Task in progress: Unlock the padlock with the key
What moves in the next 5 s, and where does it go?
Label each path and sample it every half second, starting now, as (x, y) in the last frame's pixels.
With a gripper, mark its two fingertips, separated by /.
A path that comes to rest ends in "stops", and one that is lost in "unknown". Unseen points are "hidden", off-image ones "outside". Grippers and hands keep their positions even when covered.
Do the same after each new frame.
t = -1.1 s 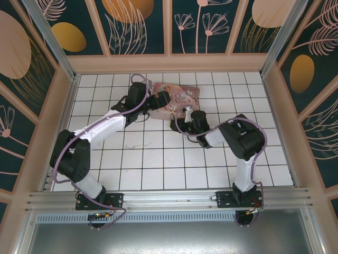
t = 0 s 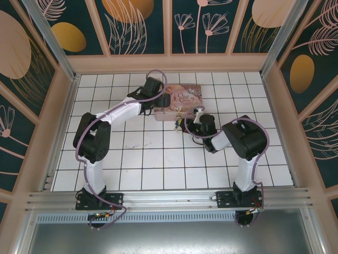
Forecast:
pink illustrated box: (178, 102) (179, 102) (180, 101) (182, 100) (182, 100) (182, 99) (182, 99) (182, 99) (183, 99) (185, 99) (185, 99)
small blue padlock: (177, 123) (178, 123) (179, 122) (182, 121) (182, 120) hidden hidden hidden (178, 118) (182, 118) (188, 119)
small silver key: (176, 129) (177, 128) (179, 127) (182, 126) (182, 124) hidden hidden hidden (174, 119) (179, 119) (184, 121)
robot's left gripper: (150, 99)/(166, 99) (153, 103)/(168, 106) (155, 104)/(169, 106) (156, 103)/(170, 105) (157, 102)/(170, 104) (157, 102)/(169, 104) (157, 102)/(170, 103) (157, 102)/(170, 103) (158, 102)/(170, 103) (160, 102)/(171, 103) (161, 101)/(172, 103)
robot's right gripper: (180, 121)/(180, 121) (182, 120)/(182, 120) (183, 120)/(183, 120) (187, 117)/(187, 117) (191, 115)/(191, 115) (184, 117)/(188, 121) (180, 117)/(185, 118) (178, 116)/(184, 116) (180, 117)/(181, 117) (186, 117)/(186, 117) (192, 118)/(192, 118)

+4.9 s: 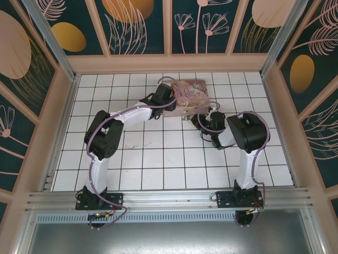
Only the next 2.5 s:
pink illustrated box: (186, 98) (184, 102) (182, 105) stops
small blue padlock: (189, 117) (184, 129) (182, 137) stops
small silver key: (185, 119) (180, 131) (176, 139) stops
robot's left gripper: (161, 101)/(172, 103) (156, 103)/(173, 105) (143, 101)/(162, 102) (101, 101)/(122, 98) (90, 121)/(109, 117) (90, 115)/(109, 113)
robot's right gripper: (192, 117)/(192, 117) (184, 129)/(187, 132) (203, 110)/(215, 118) (240, 102)/(255, 112) (232, 116)/(250, 121) (228, 114)/(246, 117)

